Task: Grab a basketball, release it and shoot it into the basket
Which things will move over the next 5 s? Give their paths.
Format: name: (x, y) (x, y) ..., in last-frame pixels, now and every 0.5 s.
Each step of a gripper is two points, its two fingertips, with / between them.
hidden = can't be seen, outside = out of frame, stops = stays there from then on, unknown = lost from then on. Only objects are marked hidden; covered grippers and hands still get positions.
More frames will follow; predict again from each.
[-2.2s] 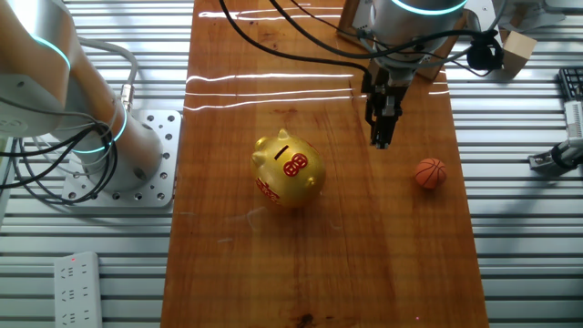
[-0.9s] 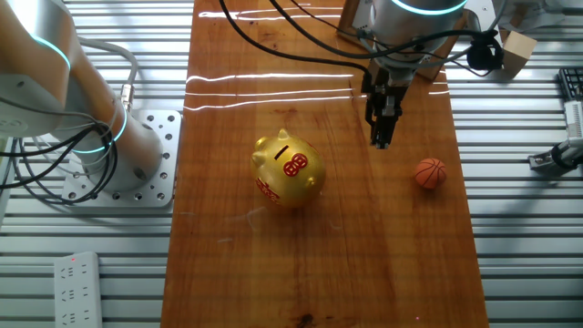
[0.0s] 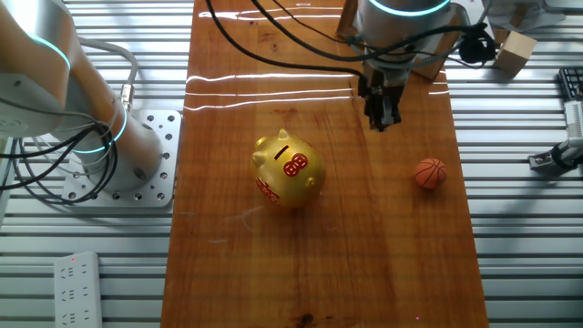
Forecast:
gripper: (373, 112)/(376, 128) (380, 115)/(380, 115) (380, 113)/(380, 113) (393, 129)/(393, 129) (408, 139)/(408, 139) (422, 148)/(422, 148) (424, 151)/(424, 151) (424, 151)/(424, 151) (424, 150)/(424, 150) (443, 153)/(443, 153) (445, 158)/(445, 158)

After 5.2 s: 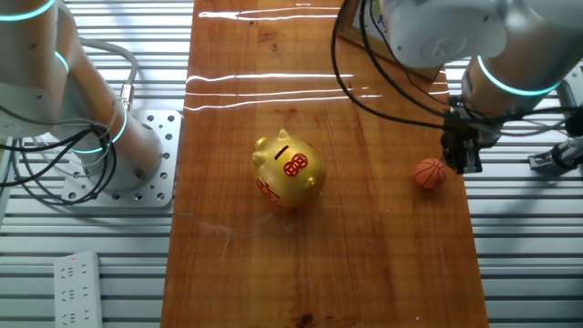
gripper: (446, 162)/(446, 162) (447, 165)/(447, 165) (446, 167)/(446, 167) (440, 167)/(440, 167) (442, 165)/(442, 165) (441, 163)/(442, 167) (439, 151)/(446, 180) (436, 145)/(445, 190) (433, 148)/(442, 192) (430, 155)/(437, 191) (430, 157)/(437, 192)

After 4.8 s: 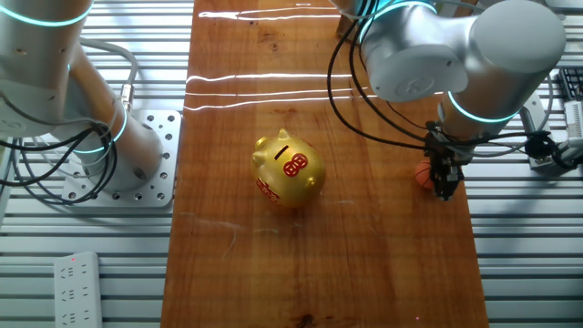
small orange basketball: (430, 173) (430, 174) (433, 170) (442, 155) (452, 136) (451, 131) (450, 127) stops
gripper: (430, 157)/(437, 192) (431, 159)/(436, 190) (434, 162)/(438, 184) (443, 145)/(448, 168) (451, 122)/(458, 145) (448, 116)/(455, 139) (449, 115)/(457, 138) (449, 114)/(458, 137) stops

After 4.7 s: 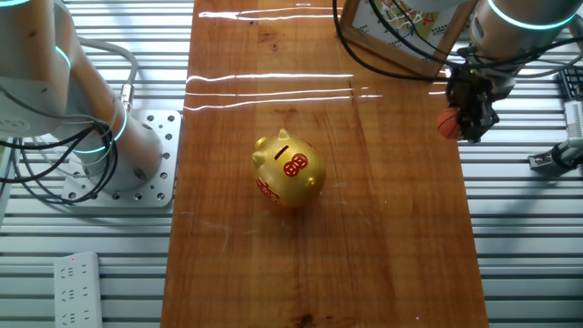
small orange basketball: (453, 123) (453, 123) (453, 123) (453, 117) (459, 85) (456, 36) (451, 0) hidden hidden hidden (346, 134)
gripper: (451, 113)/(460, 136) (450, 113)/(462, 135) (451, 113)/(462, 135) (451, 113)/(462, 135) (458, 83)/(471, 107) (455, 27)/(469, 51) outside outside outside outside outside

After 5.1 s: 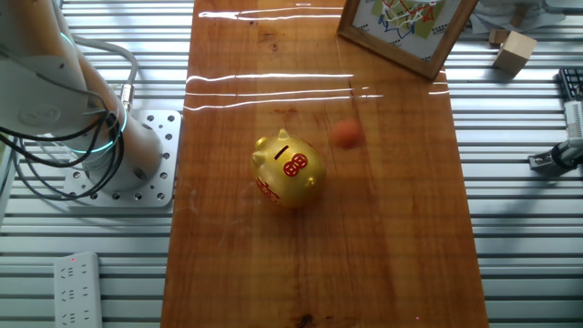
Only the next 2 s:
small orange basketball: (346, 134) (424, 178) (492, 225) (524, 245) hidden
gripper: outside outside outside outside/(431, 7) outside/(417, 18)

